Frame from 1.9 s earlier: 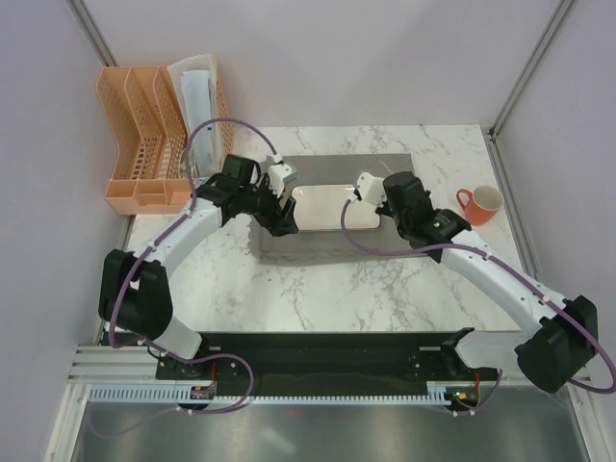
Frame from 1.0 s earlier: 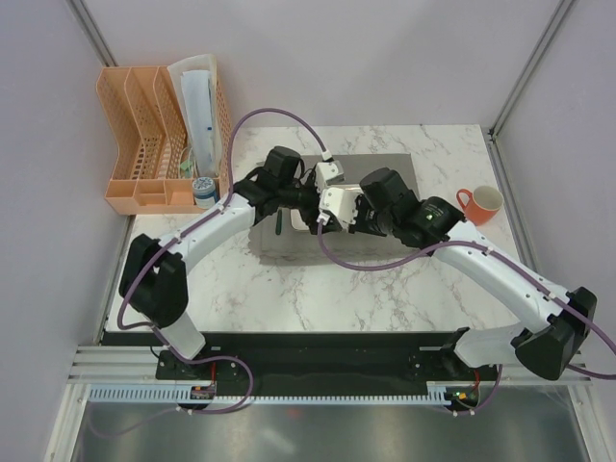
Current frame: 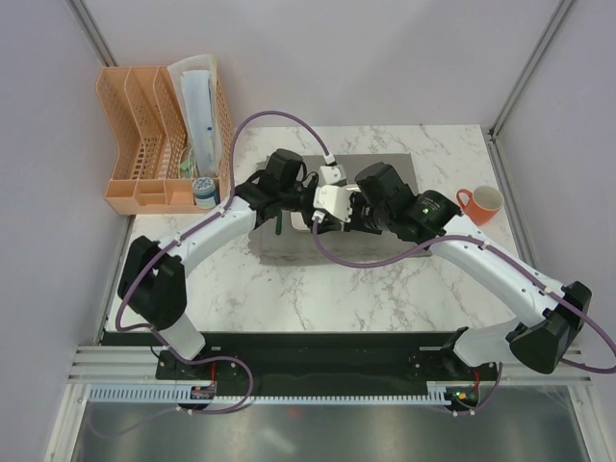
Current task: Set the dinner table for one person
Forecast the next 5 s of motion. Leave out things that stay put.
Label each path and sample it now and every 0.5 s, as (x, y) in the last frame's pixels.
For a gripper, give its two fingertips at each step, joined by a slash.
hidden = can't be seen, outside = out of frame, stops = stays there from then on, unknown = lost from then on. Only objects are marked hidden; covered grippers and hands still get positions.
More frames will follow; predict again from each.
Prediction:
pink-handled knife: hidden hidden hidden hidden hidden hidden (307, 215) (300, 210) (294, 215) (299, 214) (306, 213)
robot's left gripper: (336, 208)/(343, 227) (336, 204)/(341, 218) (335, 212)/(338, 221) (339, 220)/(339, 220) (336, 213)/(336, 213) (332, 214)/(332, 214) (310, 201)/(310, 201) (300, 195)/(300, 195) (292, 199)/(292, 199) (300, 202)/(300, 202) (308, 195)/(308, 195)
robot's right gripper: (357, 215)/(357, 215) (346, 217)/(346, 217) (341, 221)/(341, 221) (342, 221)/(342, 221) (339, 246)/(340, 209) (358, 224)/(368, 188) (379, 212)/(401, 183) (346, 237)/(354, 213) (335, 238)/(334, 221) (315, 226)/(316, 209) (304, 231)/(306, 216)

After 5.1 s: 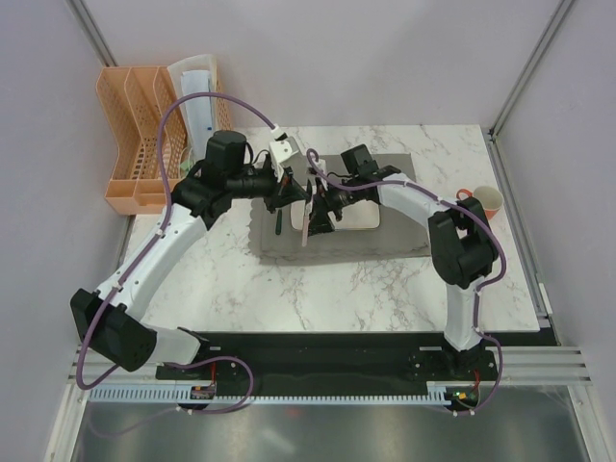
pink-handled knife: (307, 213) (308, 212) (310, 212) (310, 208) (321, 206) (334, 204) (353, 202) (373, 198) (394, 194) (393, 202) (392, 207)
robot's left gripper: (308, 195)/(308, 195) (309, 193)/(309, 193) (311, 195)/(311, 195) (313, 189)/(313, 189) (312, 184)/(313, 187) (288, 184)/(296, 195) (282, 189)/(291, 201) (280, 190)/(289, 203) stops
robot's right gripper: (306, 233)/(308, 218) (319, 225)/(322, 210) (314, 226)/(315, 212) (306, 228)/(306, 223) (307, 227)/(307, 227) (321, 223)/(321, 223) (365, 229)/(365, 229) (375, 221)/(375, 221) (388, 211)/(388, 211) (390, 220)/(390, 220) (388, 220)/(393, 215)

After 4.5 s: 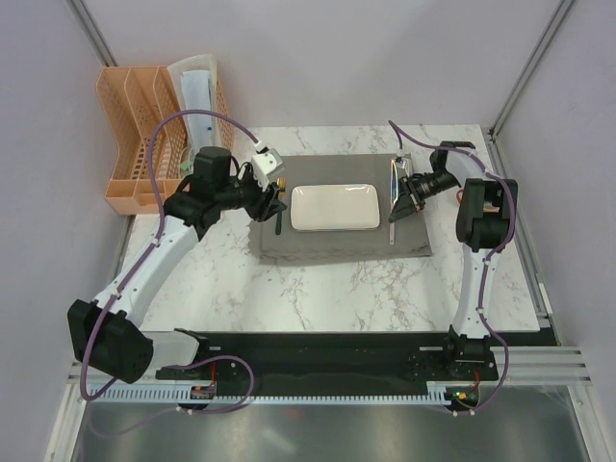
robot's left gripper: (278, 193)/(287, 206) (278, 194)/(287, 206) (278, 194)/(287, 207) (260, 184)/(277, 203) (197, 154)/(229, 166) (190, 162)/(222, 173) (191, 164)/(223, 175) (192, 166)/(223, 177) (193, 166)/(224, 177) (195, 170)/(225, 182) (195, 173)/(226, 185)
robot's right gripper: (390, 220)/(390, 220) (388, 220)/(393, 215) (389, 215)/(394, 210) (402, 216)/(417, 206) (395, 216)/(408, 213) (393, 211)/(401, 209) (389, 221)/(396, 220) (390, 219)/(393, 218) (382, 222)/(394, 219) (392, 222)/(394, 222) (401, 227)/(401, 227)

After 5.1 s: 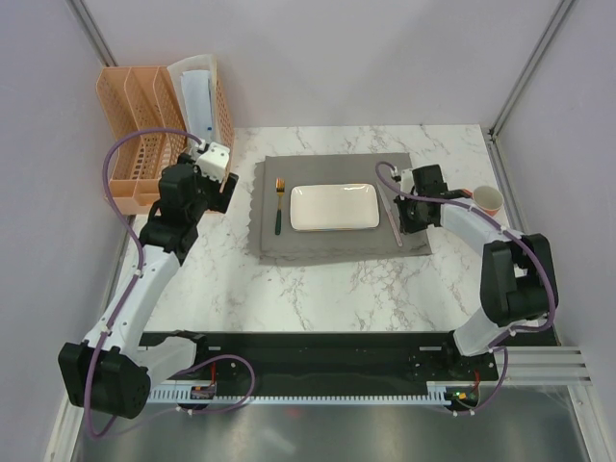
robot's left gripper: (195, 174)/(225, 185) (195, 174)/(225, 186) (196, 174)/(226, 186) (198, 179)/(227, 192) (197, 179)/(226, 192) (210, 194)/(236, 210) (220, 218)/(243, 235) stops
robot's right gripper: (402, 230)/(402, 230) (404, 239)/(404, 239) (402, 239)/(402, 239) (398, 240)/(398, 240) (404, 227)/(404, 227) (461, 196)/(461, 196) (435, 207)/(457, 201) (404, 228)/(411, 226) (389, 207)/(393, 206) (390, 209)/(393, 208) (386, 212)/(395, 210)

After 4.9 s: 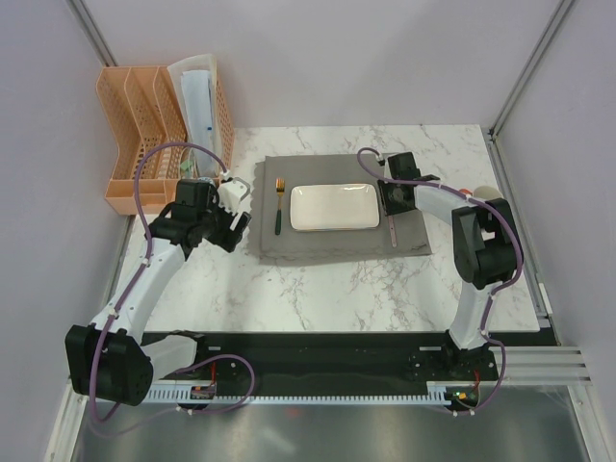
pink-handled knife: (390, 214) (390, 213) (391, 211) (389, 205) (387, 199) stops
robot's right gripper: (386, 212)/(395, 210) (389, 211)/(392, 211) (388, 209)/(391, 208) (387, 203)/(389, 203) (386, 197)/(388, 196) (383, 198)/(395, 195) (402, 193)/(402, 193) (407, 224)/(407, 224) (404, 221)/(404, 221) (402, 220)/(402, 220) (398, 220)/(398, 220)

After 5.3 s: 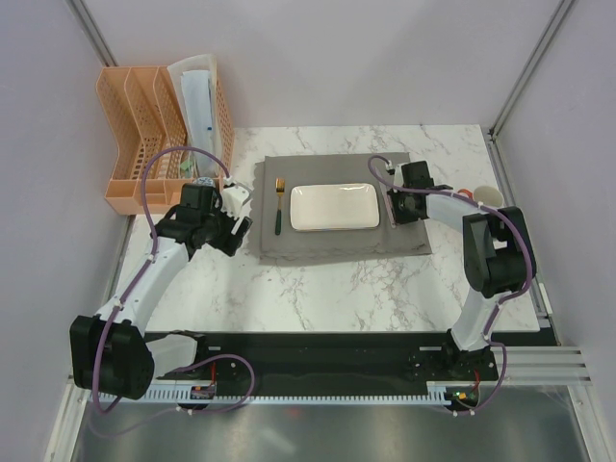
robot's right gripper: (396, 221)/(396, 221) (390, 225)/(390, 225) (393, 227)/(393, 227) (404, 223)/(404, 223) (418, 230)/(418, 230) (421, 236)/(421, 236) (421, 232)/(421, 232) (491, 139)/(497, 139) (473, 177)/(513, 178) (475, 203)/(507, 204) (473, 211)/(502, 212)

